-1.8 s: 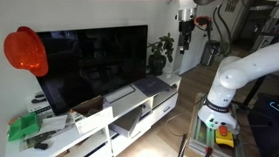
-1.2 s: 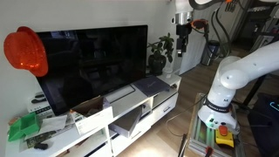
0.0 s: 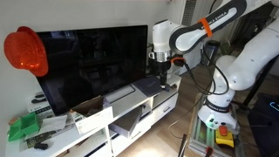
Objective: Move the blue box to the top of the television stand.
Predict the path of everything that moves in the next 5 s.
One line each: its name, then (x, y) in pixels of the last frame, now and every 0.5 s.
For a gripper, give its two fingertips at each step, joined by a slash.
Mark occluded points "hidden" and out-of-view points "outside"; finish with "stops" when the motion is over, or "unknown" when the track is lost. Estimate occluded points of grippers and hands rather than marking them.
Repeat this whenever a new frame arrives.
open blue box: (126, 120) (126, 120) (126, 120) (126, 120) (126, 120) (126, 120) (126, 120) (126, 120) (126, 120) (127, 119) (132, 120)
gripper: (164, 82)/(163, 89) (159, 86)/(156, 94) (150, 102)/(147, 110) (143, 112)/(139, 119) (142, 112)/(138, 120) (139, 114)/(135, 122) (132, 122)/(128, 131) (127, 126)/(124, 133) (124, 130)/(123, 133) (125, 131)/(124, 131) (129, 130)/(129, 130)

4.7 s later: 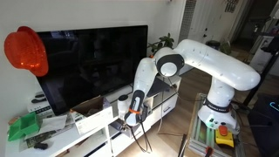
open blue box: (129, 119) (135, 121) (142, 123) (149, 125) (155, 120) (155, 110) (150, 101) (145, 97) (142, 99) (138, 101) (136, 101)
gripper: (126, 130)/(126, 130) (132, 131)/(132, 131) (142, 133)/(142, 134) (148, 135)/(148, 136) (156, 132)/(156, 133) (157, 121)/(156, 122) (150, 108)/(150, 109) (143, 105)/(143, 105) (137, 108)/(137, 109) (134, 111)/(134, 112) (130, 111)/(130, 111)

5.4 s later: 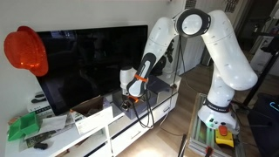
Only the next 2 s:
gripper: (128, 110)/(127, 111) (128, 108)/(125, 111) (128, 104)/(122, 109) (129, 88)/(124, 96) (139, 76)/(132, 83)

